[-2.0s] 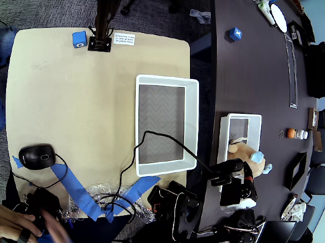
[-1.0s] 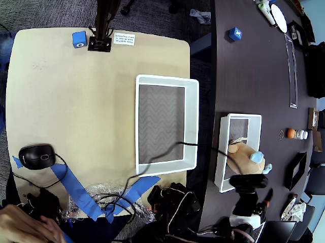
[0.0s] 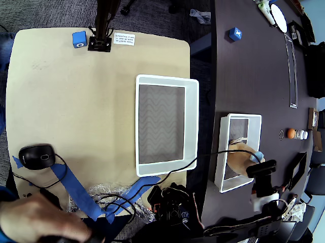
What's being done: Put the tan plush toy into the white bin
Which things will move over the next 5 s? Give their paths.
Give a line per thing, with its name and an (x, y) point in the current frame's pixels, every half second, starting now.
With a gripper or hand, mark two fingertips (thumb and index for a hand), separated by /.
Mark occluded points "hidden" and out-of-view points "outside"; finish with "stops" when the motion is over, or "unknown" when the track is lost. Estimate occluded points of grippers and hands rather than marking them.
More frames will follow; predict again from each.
tan plush toy: (247, 159) (247, 159) (246, 159) (246, 160) (245, 160) (246, 160) (261, 148) (225, 137) (200, 133) (185, 134) (176, 134)
black robot gripper: (255, 182)/(290, 179) (250, 171)/(282, 161) (242, 167)/(272, 153) (242, 167)/(261, 156) (242, 167)/(249, 160) (244, 168)/(252, 160) (262, 156)/(270, 153) (227, 148)/(236, 144) (203, 144)/(212, 140) (187, 145)/(195, 140) (177, 146)/(185, 139)
human hand on the left: (66, 237)/(91, 235) (67, 196)/(98, 185) (66, 186)/(99, 178) (59, 193)/(84, 182) (52, 200)/(69, 185) (39, 223)/(65, 211) (4, 225)/(14, 217) (2, 213)/(7, 198) (2, 204)/(6, 187) (4, 200)/(7, 182) (5, 199)/(7, 180)
human hand on the right: outside outside outside outside outside (67, 234)/(71, 215) (13, 235)/(8, 204) (5, 219)/(6, 193) (2, 208)/(8, 186) (2, 201)/(10, 181) (3, 200)/(9, 180)

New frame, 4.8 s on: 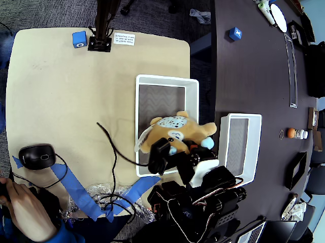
tan plush toy: (176, 134) (175, 133) (174, 132) (173, 130) stops
black robot gripper: (178, 146)/(185, 140) (177, 145)/(184, 137) (176, 144)/(182, 133) (174, 143)/(186, 125) (181, 149)/(199, 119) (190, 157)/(216, 129) (211, 168)/(251, 154) (221, 174)/(261, 165) (228, 178)/(263, 172) (235, 182)/(266, 178) (238, 182)/(248, 180)
human hand on the left: (5, 199)/(7, 181) (5, 199)/(8, 180) (6, 199)/(8, 179) (5, 200)/(7, 181) (3, 209)/(4, 190) (5, 220)/(8, 200) (6, 224)/(18, 212) (9, 224)/(24, 216) (13, 223)/(27, 217) (17, 222)/(30, 218) (19, 223)/(31, 219)
human hand on the right: (3, 200)/(9, 180) (3, 199)/(9, 180) (3, 198)/(10, 180) (2, 200)/(9, 181) (2, 210)/(5, 189) (5, 220)/(9, 197) (17, 227)/(15, 202) (22, 229)/(18, 203) (24, 230)/(20, 203) (26, 231)/(22, 204) (26, 231)/(23, 204)

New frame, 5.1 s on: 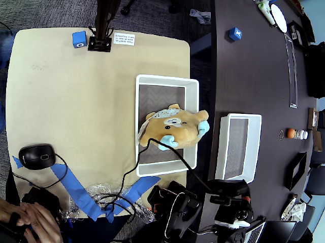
human hand on the left: (19, 223)/(31, 219) (20, 223)/(31, 218) (6, 219)/(27, 208) outside outside outside outside outside outside outside outside
human hand on the right: (26, 231)/(23, 204) (26, 234)/(25, 200) outside outside outside outside outside outside outside (100, 222)/(123, 217) (101, 222)/(124, 217)

